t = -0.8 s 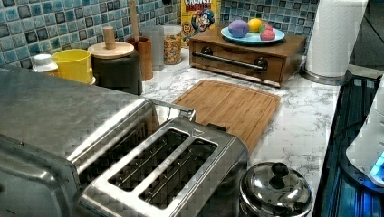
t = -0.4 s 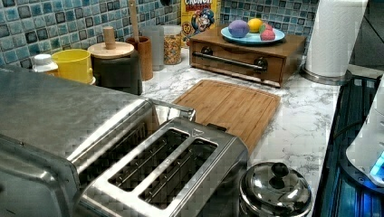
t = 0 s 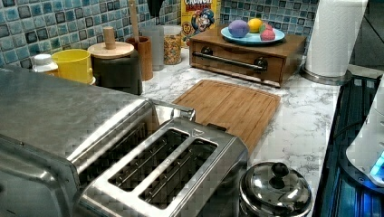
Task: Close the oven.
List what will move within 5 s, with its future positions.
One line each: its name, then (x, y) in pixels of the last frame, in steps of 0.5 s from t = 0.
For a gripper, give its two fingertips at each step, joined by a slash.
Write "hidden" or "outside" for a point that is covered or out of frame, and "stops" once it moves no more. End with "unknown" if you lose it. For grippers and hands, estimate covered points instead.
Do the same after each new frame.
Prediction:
black robot gripper: (153, 17)/(158, 16) (165, 40)/(169, 31) (161, 57)/(165, 45) (152, 72)/(158, 59) (148, 86)/(155, 71) (153, 97)/(159, 81) (158, 106)/(163, 89) (155, 109)/(159, 95) (153, 109)/(157, 100) (154, 105)/(156, 102) (151, 97)/(153, 94)

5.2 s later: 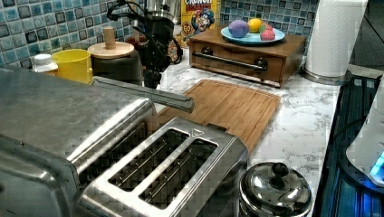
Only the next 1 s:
toaster oven door: (131, 108) (129, 103) (124, 98)
black robot gripper: (149, 94)/(152, 91) (142, 86)/(144, 83) (128, 78)/(131, 76)

